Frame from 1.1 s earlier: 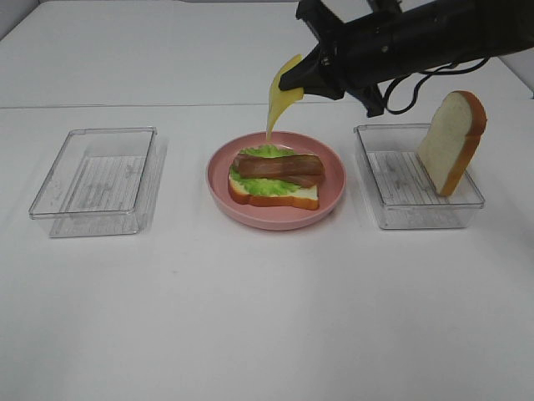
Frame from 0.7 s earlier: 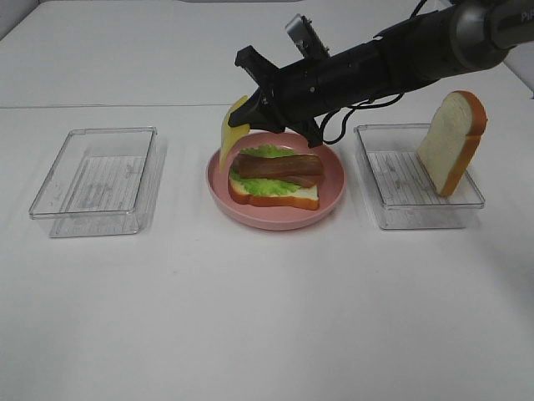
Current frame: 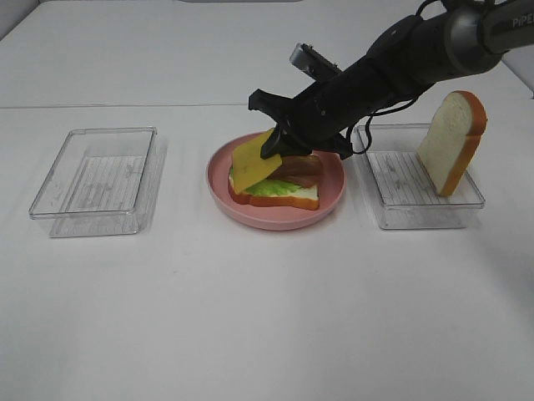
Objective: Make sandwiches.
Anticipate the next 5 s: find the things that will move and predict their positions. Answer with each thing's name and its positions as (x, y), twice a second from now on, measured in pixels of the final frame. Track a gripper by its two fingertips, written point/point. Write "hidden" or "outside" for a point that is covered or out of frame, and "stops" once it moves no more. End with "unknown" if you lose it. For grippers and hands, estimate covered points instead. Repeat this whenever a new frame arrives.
yellow cheese slice: (255, 162) (270, 163) (276, 167) stops
white bread slice: (452, 143) (452, 143) (452, 143) (452, 143) (452, 143) (452, 143) (452, 143) (452, 143) (458, 116) (411, 41) (328, 81)
black robot gripper: (261, 156)/(266, 156) (276, 157)/(281, 157) (271, 118)/(315, 123) (327, 82)/(398, 91) (429, 67)/(504, 78) (441, 86)/(514, 97) (430, 130)/(501, 140) (437, 137)/(478, 143) (451, 109)/(471, 109) (412, 22)/(430, 31) (328, 66)/(346, 76)

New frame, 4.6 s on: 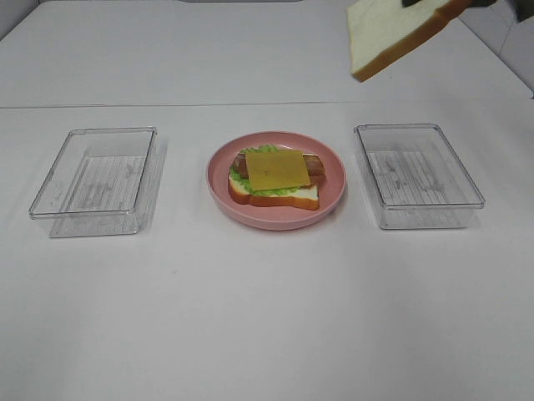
white bread slice: (402, 26) (309, 95) (269, 132) (265, 148) (268, 155) (272, 159) (277, 163) stops
black robot gripper: (404, 5)/(421, 16) (308, 81)/(327, 91) (268, 121)/(286, 130) (263, 137)/(281, 146) (272, 130)/(302, 140) (285, 118)/(330, 129) (298, 105)/(357, 119) outside outside outside outside

